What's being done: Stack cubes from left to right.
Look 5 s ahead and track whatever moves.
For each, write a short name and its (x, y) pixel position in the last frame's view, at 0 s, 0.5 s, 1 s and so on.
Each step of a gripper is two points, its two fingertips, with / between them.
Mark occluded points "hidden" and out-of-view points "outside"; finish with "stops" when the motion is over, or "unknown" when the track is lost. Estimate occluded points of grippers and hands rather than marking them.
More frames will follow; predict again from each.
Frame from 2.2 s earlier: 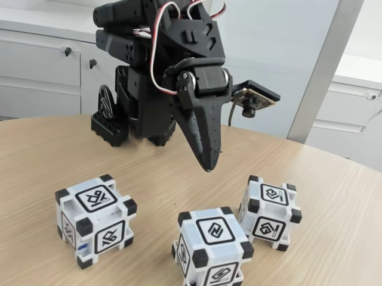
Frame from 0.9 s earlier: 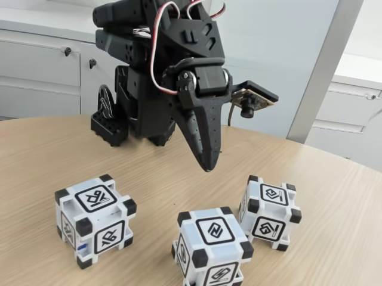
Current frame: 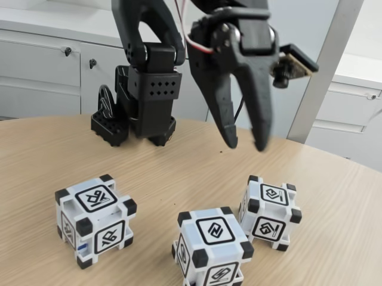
white cube with black corners and angular loop symbols: (270, 213) (270, 213) (270, 213) (270, 213) (265, 211) (253, 206) (245, 204) (259, 182) (250, 143) (178, 133) (150, 133)
gripper: (231, 153)/(253, 155) (255, 157)/(351, 161) (257, 167)/(342, 172) (240, 183)/(316, 197) (231, 191)/(292, 208) (218, 200)/(266, 222) (222, 201)/(256, 217) (245, 188)/(284, 201) (223, 156)/(268, 159) (161, 159)/(183, 166) (128, 157)/(129, 164)

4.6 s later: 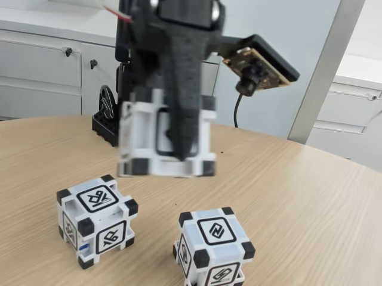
white cube with black corners and angular loop symbols: (167, 132) (145, 134) (133, 134) (118, 133) (96, 143) (92, 150) (89, 173) (91, 184) stops
gripper: (152, 158)/(168, 166) (124, 155)/(123, 164) (126, 143)/(129, 160) (107, 139)/(100, 156) (103, 149)/(94, 172) (103, 151)/(94, 175) (103, 151)/(93, 176) (103, 149)/(87, 186) (105, 145)/(80, 191) (110, 124)/(85, 161) (170, 108)/(178, 116)

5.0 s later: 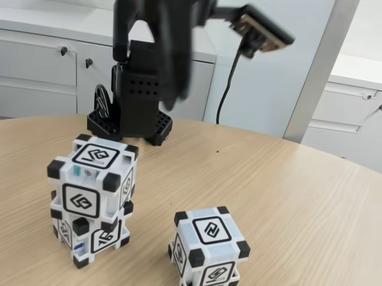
white cube with black corners and S-shaped symbols: (210, 251) (210, 251) (210, 251) (210, 251) (210, 251) (210, 251) (210, 251) (212, 257) (216, 265) (219, 265) (251, 244)
gripper: (170, 108)/(178, 116) (224, 111)/(270, 108) (213, 172)/(256, 225) (188, 201)/(212, 270) (180, 209)/(211, 278) (180, 209)/(211, 280) (183, 212)/(211, 279) (184, 224)/outside (190, 244)/(208, 282) (191, 244)/(209, 281) (214, 222)/(239, 249)

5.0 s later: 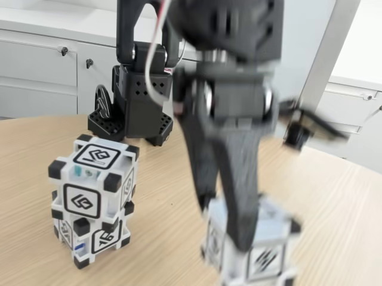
white cube with black corners and S-shaped symbols: (251, 244) (282, 195) (282, 195) (252, 159) (262, 67) (268, 22) (179, 10) (84, 52) (93, 82) (91, 110) (73, 129)
gripper: (214, 222)/(239, 249) (235, 179)/(267, 183) (235, 179)/(267, 183) (206, 153)/(225, 164) (216, 72)/(233, 40) (217, 29)/outside (149, 20)/outside (76, 63)/(47, 26) (87, 94)/(61, 76) (91, 96)/(67, 82) (92, 92)/(54, 68)

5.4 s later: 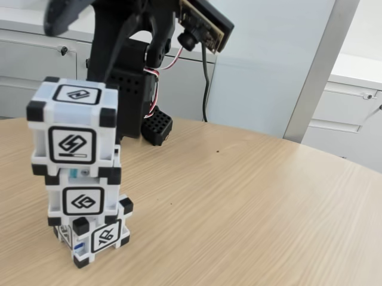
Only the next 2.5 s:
gripper: (92, 91)/(49, 63) (95, 56)/(67, 22) (140, 4)/(139, 3) (187, 35)/(187, 35) (181, 121)/(181, 121) (174, 173)/(174, 173)

